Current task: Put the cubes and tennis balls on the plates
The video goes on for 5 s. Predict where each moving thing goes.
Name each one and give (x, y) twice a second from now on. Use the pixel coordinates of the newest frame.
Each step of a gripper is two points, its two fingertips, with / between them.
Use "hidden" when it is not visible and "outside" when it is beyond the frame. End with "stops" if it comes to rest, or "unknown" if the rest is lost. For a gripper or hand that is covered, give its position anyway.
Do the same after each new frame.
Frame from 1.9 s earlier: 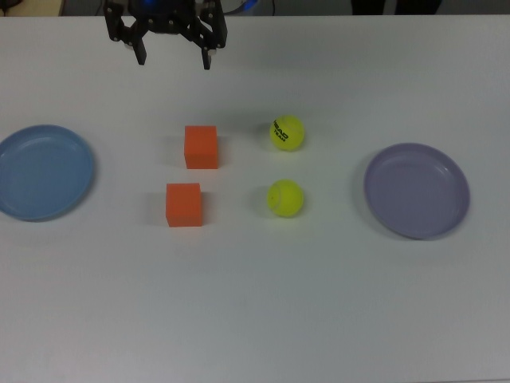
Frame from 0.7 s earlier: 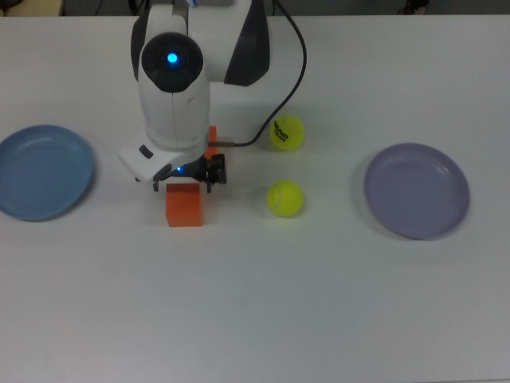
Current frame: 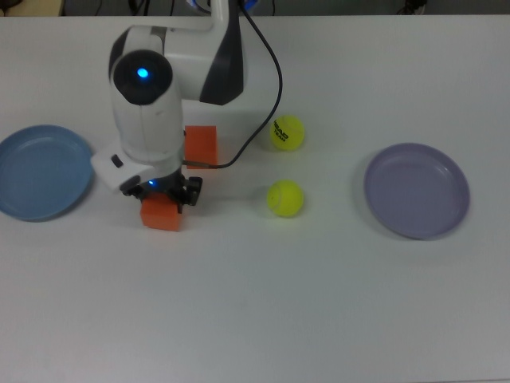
orange cube: (162, 209) (44, 168) (25, 161) stops
orange cube: (201, 148) (201, 148) (201, 148) (201, 148) (201, 148) (200, 148) (177, 144) (84, 128) (22, 138) (23, 143) (15, 144)
gripper: (148, 205)/(180, 210) (36, 162)/(68, 172) (16, 153)/(48, 166) (3, 128)/(51, 142) (170, 144)/(218, 144) (177, 137)/(222, 139) (181, 144)/(210, 146) (51, 111)/(86, 118) (19, 130)/(48, 139) (19, 132)/(48, 142) outside/(33, 143)

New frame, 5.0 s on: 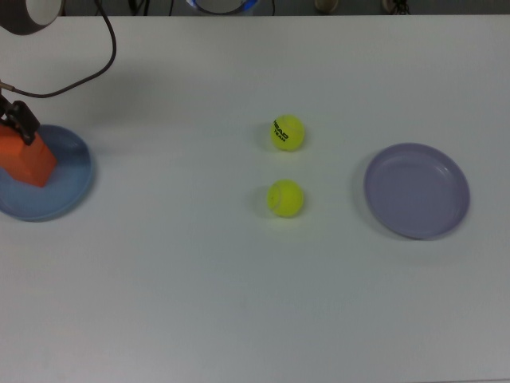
yellow tennis ball: (285, 198) (285, 198) (285, 198) (285, 198) (275, 197) (269, 197) (326, 184) (382, 178) (401, 178) stops
gripper: outside/(33, 143) (5, 94)/(57, 108) (209, 159)/(260, 157) (260, 188)/(307, 188) (259, 193)/(298, 196) (258, 195)/(287, 196) (313, 180)/(344, 180) (396, 168)/(424, 164) (395, 172)/(434, 167) (326, 127)/(375, 129) (269, 122)/(313, 122)

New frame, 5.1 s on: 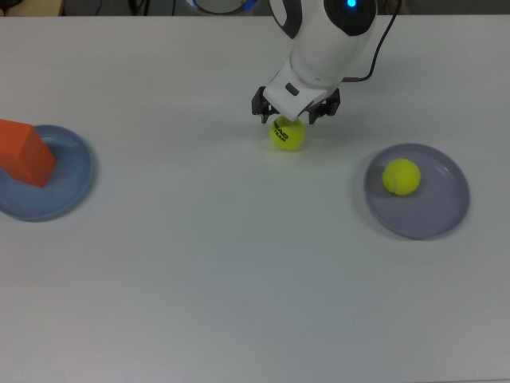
yellow tennis ball: (402, 177) (402, 177) (402, 177) (402, 177) (402, 177) (405, 176) (408, 174) (410, 167) (406, 158) stops
yellow tennis ball with HEAD logo: (287, 132) (286, 132) (284, 136) (280, 136) (307, 140) (376, 179) (390, 195) (402, 211) (396, 207) stops
gripper: (268, 121)/(311, 121) (261, 121)/(303, 121) (259, 128)/(300, 128) (268, 138)/(298, 137) (280, 141)/(312, 138) (371, 181)/(402, 174) (377, 200)/(409, 192) (377, 168)/(427, 161) (305, 90)/(362, 93) (225, 21)/(287, 26) (192, 24)/(252, 31)

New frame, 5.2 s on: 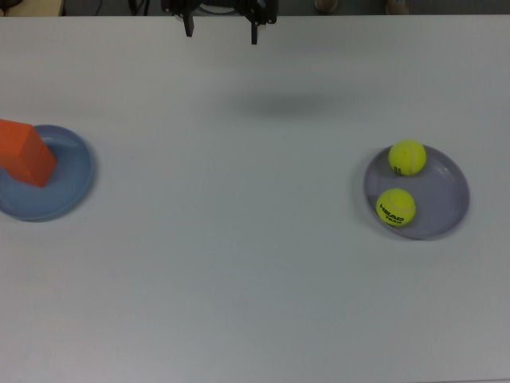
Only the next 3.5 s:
gripper: (194, 35)/(253, 42) (191, 34)/(251, 41) (184, 34)/(244, 41) (176, 33)/(235, 42) stops

